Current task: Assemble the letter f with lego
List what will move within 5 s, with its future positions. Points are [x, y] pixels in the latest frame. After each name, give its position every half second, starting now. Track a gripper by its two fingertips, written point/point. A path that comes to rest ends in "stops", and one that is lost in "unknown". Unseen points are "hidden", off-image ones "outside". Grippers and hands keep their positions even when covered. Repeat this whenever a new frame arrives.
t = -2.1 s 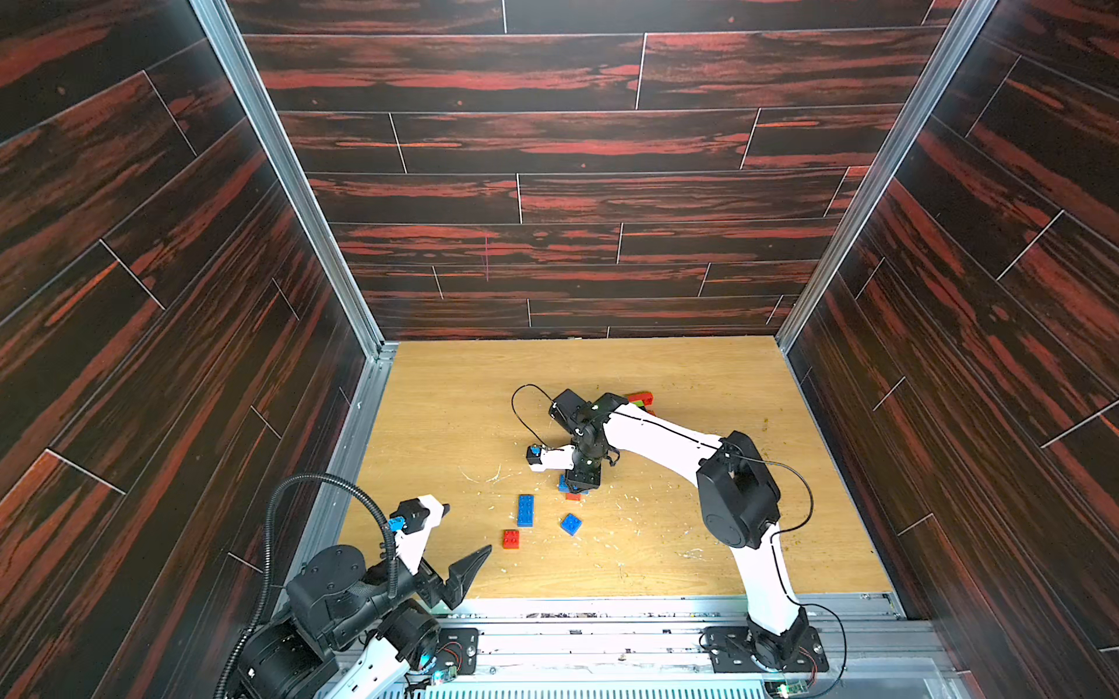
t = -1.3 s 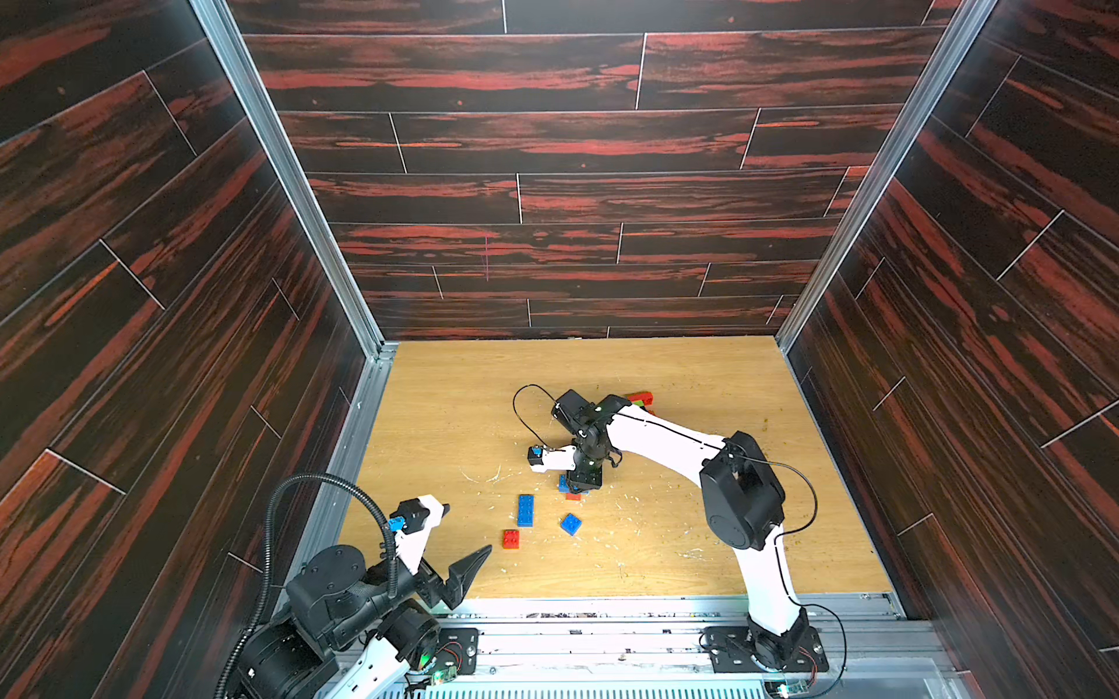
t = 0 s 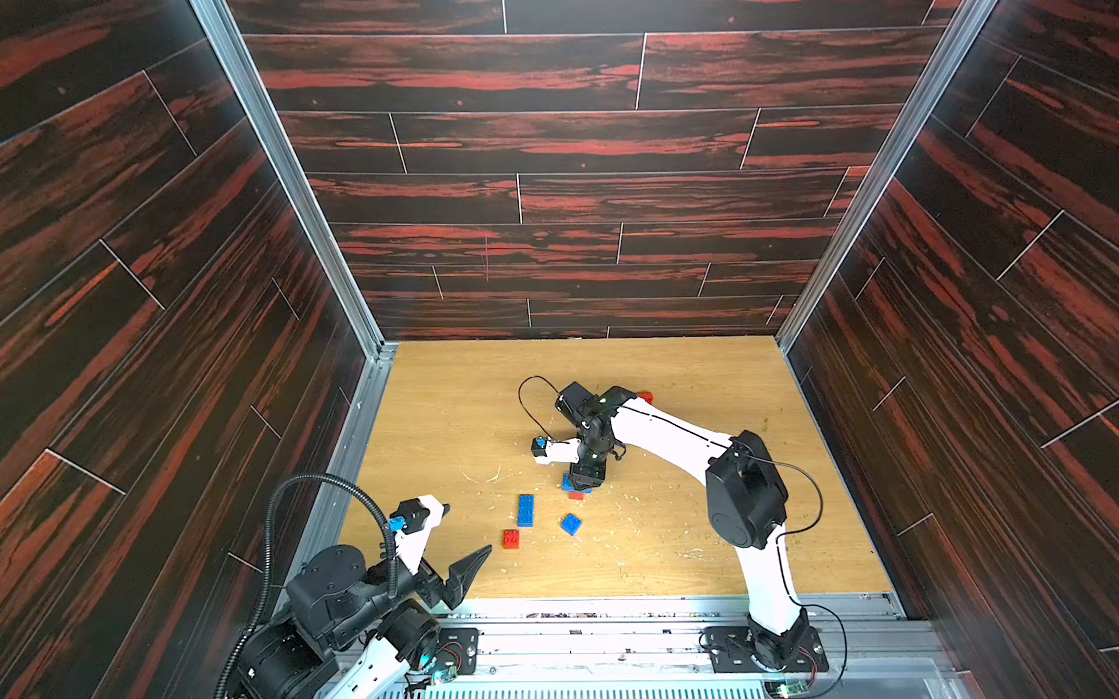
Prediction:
robot's right gripper: [578, 488]/[580, 469] [580, 494]/[584, 474] [563, 517]/[571, 497] [563, 525]/[574, 506] [564, 531]/[576, 513] [565, 534]/[577, 518] [568, 533]/[575, 521] [573, 526]/[576, 511] [584, 487]/[584, 473] stops

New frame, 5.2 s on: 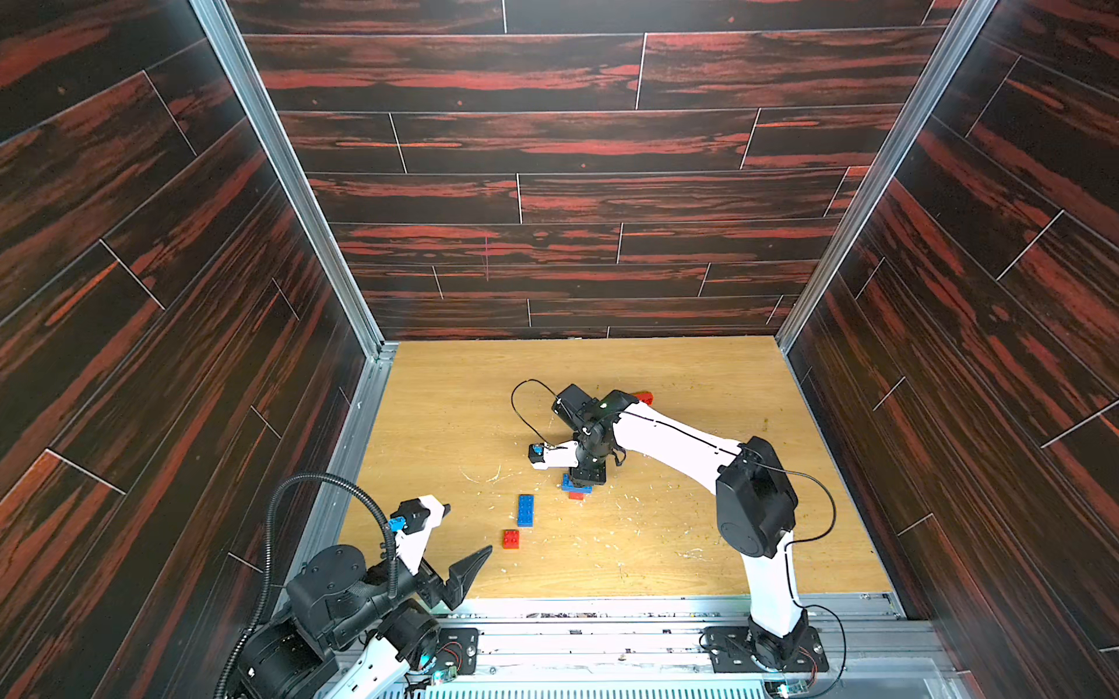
robot's right gripper: [577, 484]/[578, 471] [578, 483]/[578, 470] [579, 485]/[579, 472] [578, 486]/[578, 473] [578, 487]/[578, 474] [577, 486]/[578, 473] [580, 491]/[581, 474] [579, 487]/[580, 467] [571, 481]/[573, 459] [540, 519]/[541, 494] [525, 543]/[526, 519]

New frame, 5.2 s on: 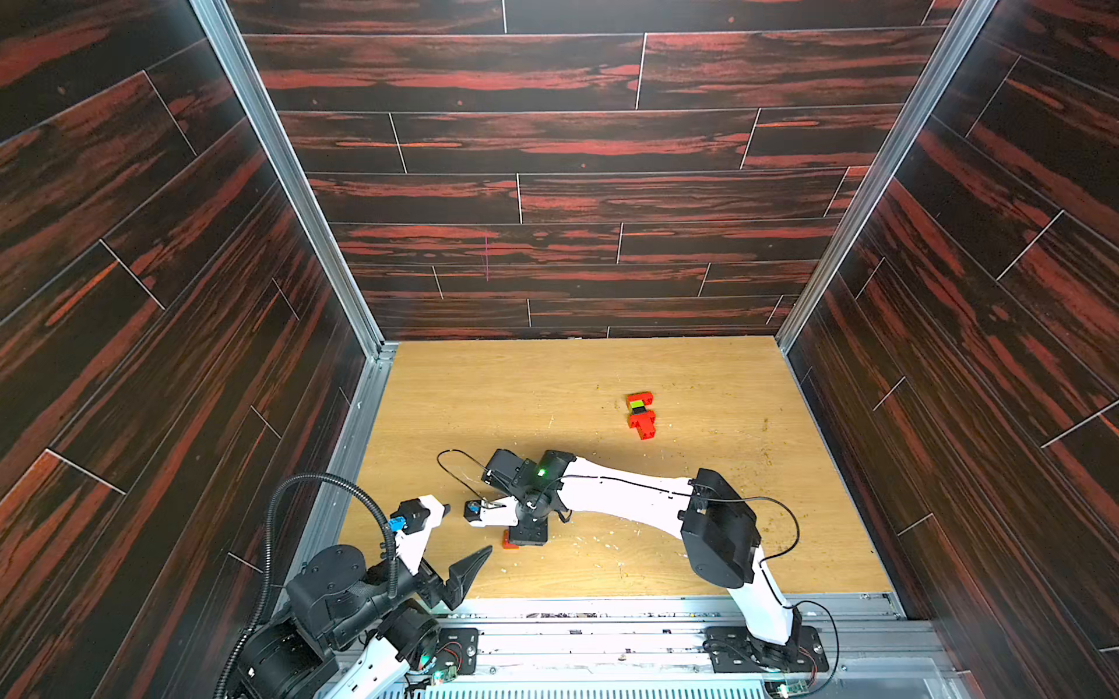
robot's right gripper: [519, 543]/[520, 519] [508, 548]/[509, 524] [508, 552]/[509, 529] [510, 554]/[511, 532] [513, 555]/[513, 535] [513, 553]/[514, 538] [522, 543]/[523, 528] [553, 492]/[555, 477] [572, 484]/[574, 469] stops

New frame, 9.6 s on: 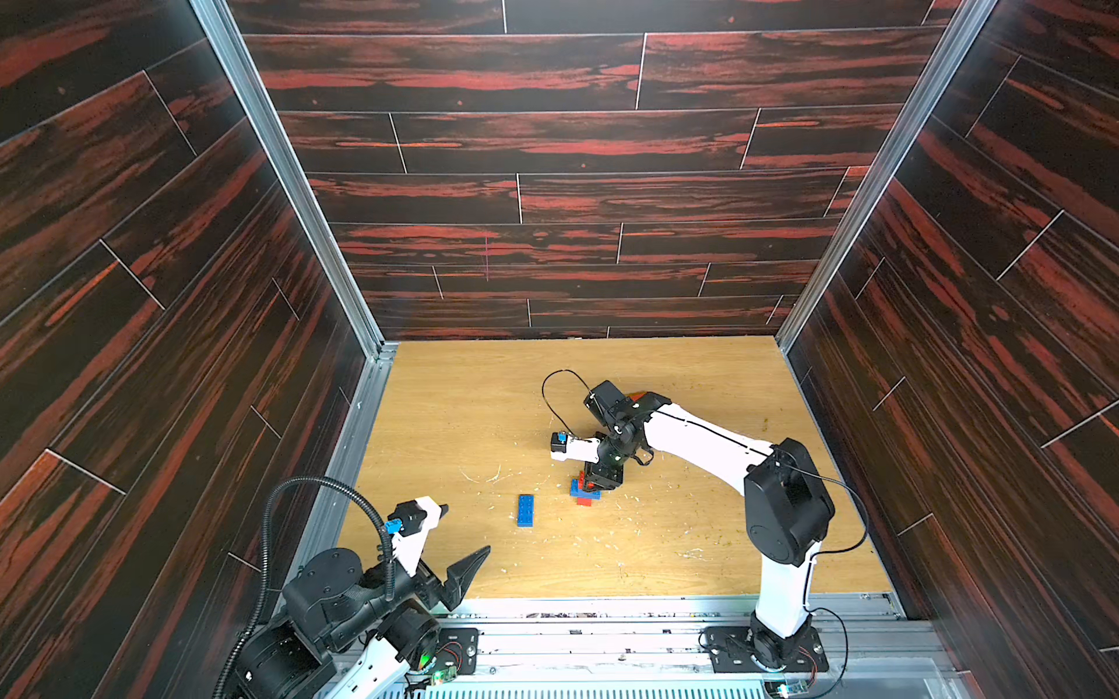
robot's right gripper: [586, 490]/[588, 471] [585, 483]/[587, 463] [582, 483]/[584, 463] [564, 473]/[568, 452] [519, 478]/[531, 460] [510, 475]/[527, 465] [510, 494]/[529, 488] [512, 500]/[531, 496] stops

